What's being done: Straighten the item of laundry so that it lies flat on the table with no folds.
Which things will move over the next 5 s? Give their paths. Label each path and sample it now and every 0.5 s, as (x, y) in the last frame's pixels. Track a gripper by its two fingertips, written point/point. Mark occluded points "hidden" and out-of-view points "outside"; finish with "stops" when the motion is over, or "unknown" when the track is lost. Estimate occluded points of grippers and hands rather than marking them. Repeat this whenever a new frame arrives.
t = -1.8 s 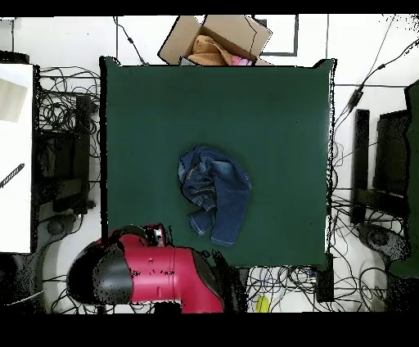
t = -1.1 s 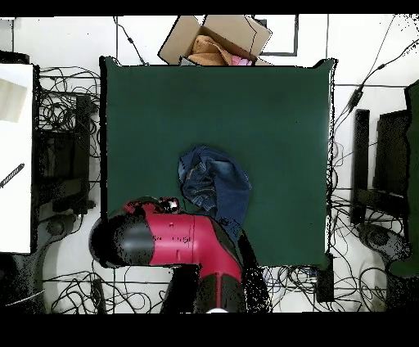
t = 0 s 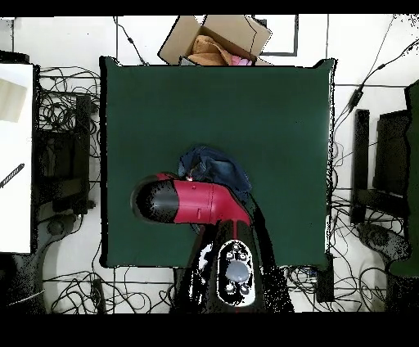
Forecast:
gripper: (173, 180)/(186, 179) (176, 179)/(190, 178) (197, 172)/(211, 173) (219, 175)/(233, 176) (202, 182)/(216, 182) (200, 183)/(214, 184) (200, 189)/(213, 190) (197, 194)/(209, 195) (196, 196)/(208, 196) (194, 200)/(206, 200) (192, 201)/(204, 201)

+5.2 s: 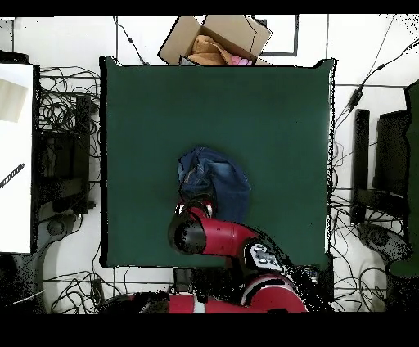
gripper: (190, 202)/(202, 202) (190, 205)/(202, 204) (191, 206)/(203, 206) (193, 207)/(204, 206) (198, 207)/(209, 207) (201, 210)/(211, 210) (204, 212)/(204, 212) (200, 212)/(200, 212) (186, 213)/(186, 213) (171, 212)/(171, 212) (171, 204)/(171, 204)

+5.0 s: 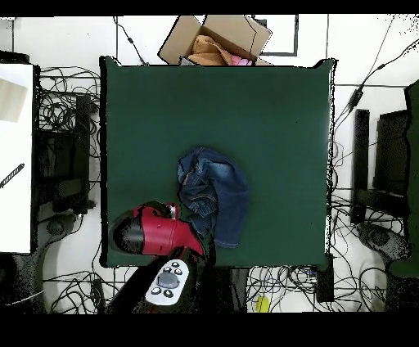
gripper: (169, 209)/(169, 209) (174, 201)/(174, 201) (177, 186)/(189, 187) (181, 184)/(194, 184) (191, 185)/(203, 186) (198, 186)/(210, 187) (200, 185)/(211, 186) (200, 185)/(200, 185) (198, 186)/(198, 186) (193, 187)/(193, 187) (188, 187)/(188, 187)

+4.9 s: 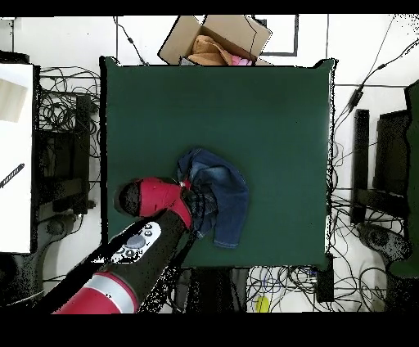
blue jeans: (214, 195) (214, 195) (213, 195) (211, 195) (207, 195) (205, 196) (203, 196) (199, 197) (192, 198) (186, 199) (184, 200)
gripper: (189, 187)/(189, 187) (189, 187)/(189, 187) (186, 187)/(186, 187) (182, 186)/(182, 186) (173, 187)/(173, 187) (169, 188)/(169, 188) (168, 187)/(168, 187) (160, 190)/(160, 190) (149, 193)/(149, 193) (142, 193)/(142, 193) (138, 193)/(138, 193)

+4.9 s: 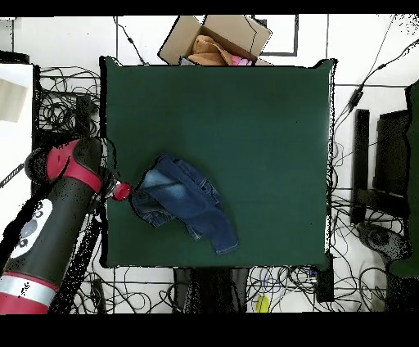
blue jeans: (185, 200) (180, 200) (176, 201) (176, 201) (185, 200) (194, 197) (193, 199) (192, 200) (193, 200) (195, 201) (197, 202)
gripper: (139, 193)/(139, 193) (135, 195)/(135, 195) (127, 198)/(127, 198) (121, 202)/(121, 202) (134, 199)/(134, 199) (164, 187)/(164, 187) (169, 199)/(169, 199) (160, 205)/(160, 205) (162, 206)/(162, 206) (165, 205)/(165, 205) (187, 206)/(187, 207)

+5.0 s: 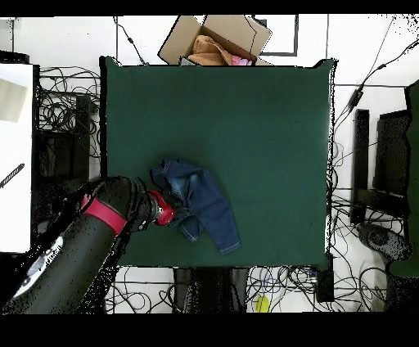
blue jeans: (197, 202) (198, 202) (198, 201) (196, 199) (191, 198) stops
gripper: (187, 206)/(187, 207) (192, 207)/(199, 214) (191, 204)/(199, 211) (192, 195)/(202, 203) (195, 187)/(205, 196) (189, 180)/(201, 187) (172, 180)/(185, 184) (162, 182)/(175, 184) (158, 182)/(171, 184) (163, 176)/(176, 178) (186, 182)/(198, 185)

